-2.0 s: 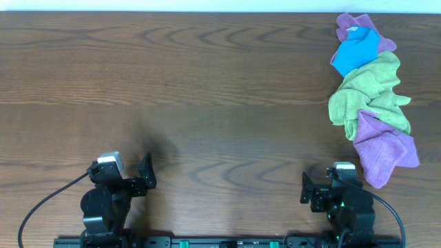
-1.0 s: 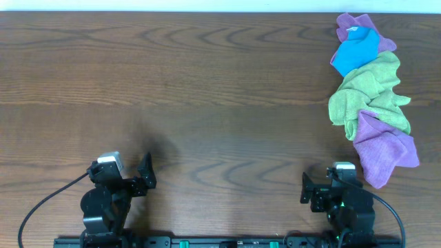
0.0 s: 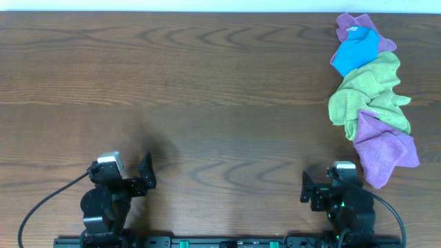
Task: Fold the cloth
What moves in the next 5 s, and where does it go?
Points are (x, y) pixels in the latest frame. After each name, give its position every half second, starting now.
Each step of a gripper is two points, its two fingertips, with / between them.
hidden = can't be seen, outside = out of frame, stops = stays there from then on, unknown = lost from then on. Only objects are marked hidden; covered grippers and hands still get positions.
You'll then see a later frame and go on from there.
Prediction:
purple cloth: (383, 147) (383, 147) (383, 147) (383, 147) (375, 141) (332, 108) (261, 79) (182, 51) (234, 102) (245, 112) (245, 112)
robot's right gripper: (305, 172)/(340, 172) (336, 150)/(365, 168) (377, 158)/(395, 190) (392, 155)/(405, 187) (378, 157)/(380, 161) (348, 75)/(348, 75) (246, 47)/(246, 47) (182, 27)/(182, 27) (268, 40)/(292, 56) (250, 84)/(250, 84) (232, 93)/(232, 93)

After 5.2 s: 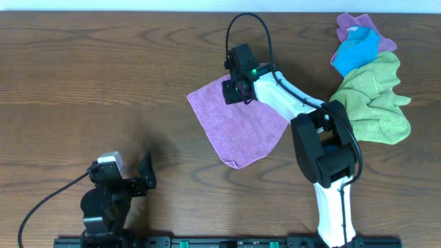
purple cloth: (245, 112) (223, 125) (214, 131) (214, 131) (214, 131) (212, 132) (213, 131) stops
robot's right gripper: (231, 95)/(231, 95) (192, 128)/(192, 128) (185, 123)/(200, 113) (240, 97)/(256, 92) (238, 114)/(255, 108) (224, 91)/(233, 89) (250, 90)/(268, 86) (255, 98)/(281, 92) (247, 143)/(268, 141) (236, 164)/(254, 166) (228, 157)/(246, 159)

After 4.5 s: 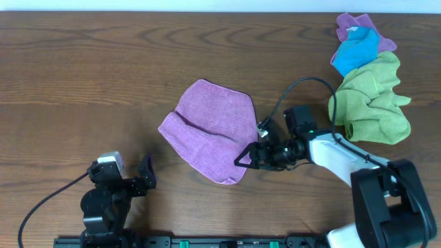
purple cloth: (213, 131) (213, 128) (214, 125) (213, 123) (212, 121) (210, 116) (211, 116) (211, 116) (210, 112) (213, 101) (216, 90)
robot's right gripper: (235, 165)/(252, 167) (228, 156)/(245, 158) (247, 116)/(265, 121) (257, 118)/(274, 131) (238, 124)/(253, 132) (246, 91)/(257, 99) (250, 72)/(256, 81) (250, 99)/(262, 113) (238, 90)/(244, 99) (234, 53)/(235, 48) (242, 46)/(239, 44)

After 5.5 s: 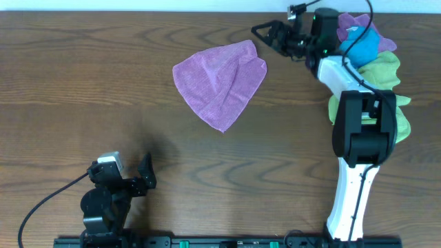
purple cloth: (220, 80) (220, 80) (220, 80) (220, 82) (219, 98) (216, 116) stops
robot's right gripper: (253, 28)/(265, 37) (251, 65)/(251, 65) (247, 56)/(247, 56) (231, 69)/(231, 69) (231, 99)/(231, 99) (221, 119)/(221, 119) (236, 94)/(237, 94) (274, 68)/(289, 66) (281, 45)/(299, 38) (289, 67)/(314, 56) (251, 104)/(271, 93)

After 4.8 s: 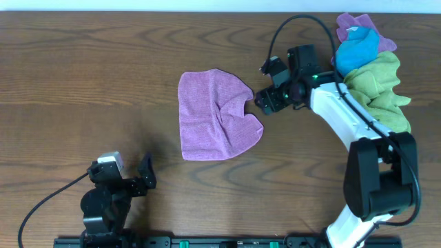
purple cloth: (216, 116) (216, 116) (216, 116) (222, 115) (223, 115) (223, 115) (223, 115) (223, 115) (225, 113) (228, 110) (231, 106)
robot's right gripper: (256, 102)/(276, 92) (245, 109)/(264, 97) (245, 100)/(267, 88) (261, 86)/(266, 83) (270, 58)/(283, 52) (265, 72)/(283, 76) (264, 75)/(271, 89) (256, 77)/(264, 94) (256, 76)/(263, 94) (254, 63)/(260, 80) (256, 43)/(262, 52)

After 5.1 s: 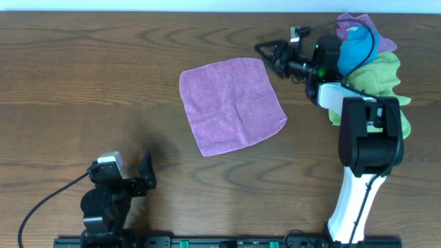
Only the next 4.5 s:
purple cloth: (232, 105) (232, 105) (232, 105) (232, 105) (232, 105) (232, 105) (232, 105) (224, 110) (215, 116) (216, 117)
robot's right gripper: (255, 50)/(262, 61) (273, 56)/(280, 71) (276, 60)/(276, 60) (282, 41)/(282, 41) (288, 61)/(288, 61) (271, 106)/(271, 106) (273, 114)/(273, 114) (239, 138)/(239, 138) (251, 155)/(251, 155) (265, 101)/(271, 100)

